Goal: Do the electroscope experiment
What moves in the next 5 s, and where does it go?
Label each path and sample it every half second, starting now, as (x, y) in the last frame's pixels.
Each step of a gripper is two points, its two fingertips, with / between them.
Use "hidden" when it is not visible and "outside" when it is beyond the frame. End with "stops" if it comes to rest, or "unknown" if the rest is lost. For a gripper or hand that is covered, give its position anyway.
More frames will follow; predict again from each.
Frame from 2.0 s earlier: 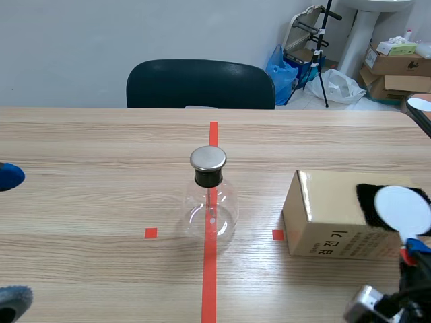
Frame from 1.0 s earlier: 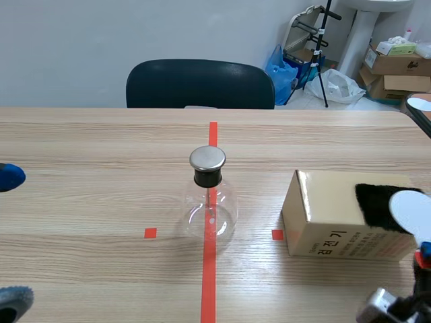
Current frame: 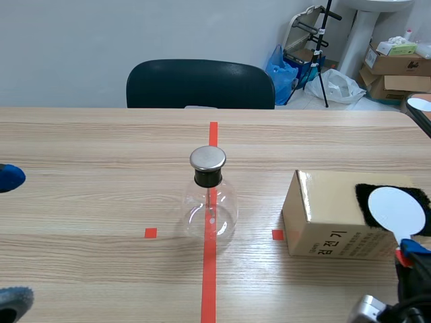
white plastic paddle: (397, 215) (402, 210) (398, 186) (352, 155) (324, 145) (290, 148) (279, 149) (275, 149) (270, 149) stops
robot's left gripper: (22, 183)/(23, 289) (22, 183)/(23, 289) (22, 183)/(23, 289) (22, 183)/(23, 289) (22, 183)/(23, 289) (77, 238)/(77, 238) (124, 220)/(124, 220) (149, 225)/(149, 225) (170, 229)/(170, 229) (172, 218)/(172, 218) (172, 218)/(172, 218)
robot's right gripper: (404, 253)/(405, 252) (404, 253)/(405, 253) (403, 213)/(404, 213) (354, 187)/(354, 186) (327, 165)/(327, 164) (291, 172)/(292, 171) (274, 170)/(274, 169) (274, 175)/(274, 174) stops

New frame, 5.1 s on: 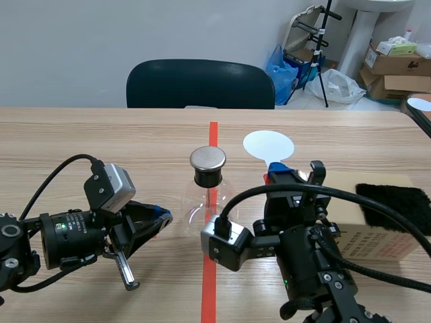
white plastic paddle: (269, 149) (270, 149) (271, 149) (271, 149) (271, 149) (271, 149) (264, 149) (232, 154) (213, 158) stops
robot's right gripper: (274, 174)/(274, 174) (274, 174)/(275, 174) (275, 174)/(275, 174) (275, 174)/(275, 174) (275, 174)/(275, 174) (275, 174)/(275, 174) (272, 174)/(272, 174) (241, 180)/(241, 179) (221, 187)/(221, 186) stops

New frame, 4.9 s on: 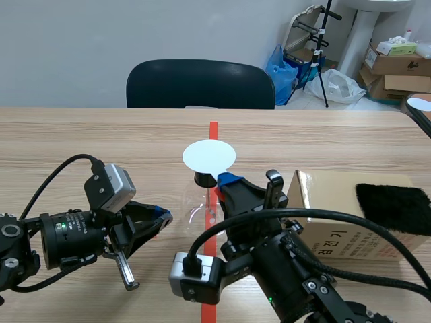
white plastic paddle: (210, 159) (209, 155) (248, 148) (290, 146) (270, 148) (241, 152) (215, 156) (212, 157) (212, 157) (214, 156) (251, 150)
robot's right gripper: (221, 187)/(221, 186) (221, 184)/(222, 183) (255, 174)/(255, 173) (302, 171)/(302, 170) (293, 173)/(293, 172) (247, 177)/(247, 177) (224, 185)/(224, 184) (223, 185)/(223, 184) (223, 185)/(223, 184) (223, 185)/(223, 184) (256, 175)/(257, 175)

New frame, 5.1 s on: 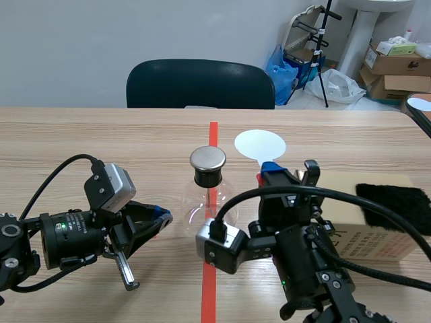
white plastic paddle: (261, 148) (298, 145) (302, 144) (302, 144) (302, 144) (302, 144) (301, 144) (300, 144) (296, 144) (292, 145) (269, 146)
robot's right gripper: (266, 174)/(266, 173) (299, 170)/(300, 169) (303, 169)/(303, 168) (303, 169)/(303, 168) (303, 169)/(303, 168) (303, 169)/(303, 168) (303, 169)/(303, 168) (302, 169)/(302, 168) (302, 169)/(302, 168) (302, 169)/(302, 168) (274, 171)/(274, 171)

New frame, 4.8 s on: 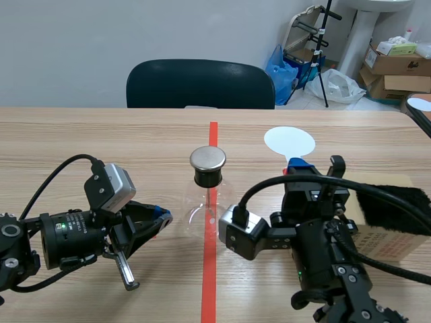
white plastic paddle: (290, 145) (242, 150) (214, 157) (210, 158) (211, 158) (211, 158) (211, 158) (211, 158) (211, 158) (212, 158) (237, 152)
robot's right gripper: (292, 170)/(292, 169) (246, 177)/(246, 177) (227, 184)/(227, 183) (225, 185)/(225, 184) (225, 185)/(225, 184) (225, 185)/(225, 184) (225, 185)/(225, 184) (225, 185)/(225, 184) (225, 185)/(225, 184) (225, 185)/(225, 184) (247, 177)/(247, 176)

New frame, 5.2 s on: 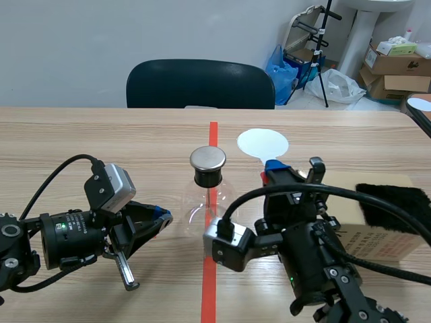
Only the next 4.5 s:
white plastic paddle: (263, 147) (308, 145) (298, 146) (243, 150) (216, 157) (207, 159) (207, 159) (258, 148) (312, 145) (282, 145)
robot's right gripper: (271, 172)/(271, 171) (313, 170)/(313, 169) (301, 169)/(302, 169) (244, 178)/(244, 177) (222, 186)/(222, 186) (222, 186)/(222, 186) (222, 186)/(222, 186) (261, 173)/(261, 173) (315, 170)/(315, 169) (291, 170)/(291, 169)

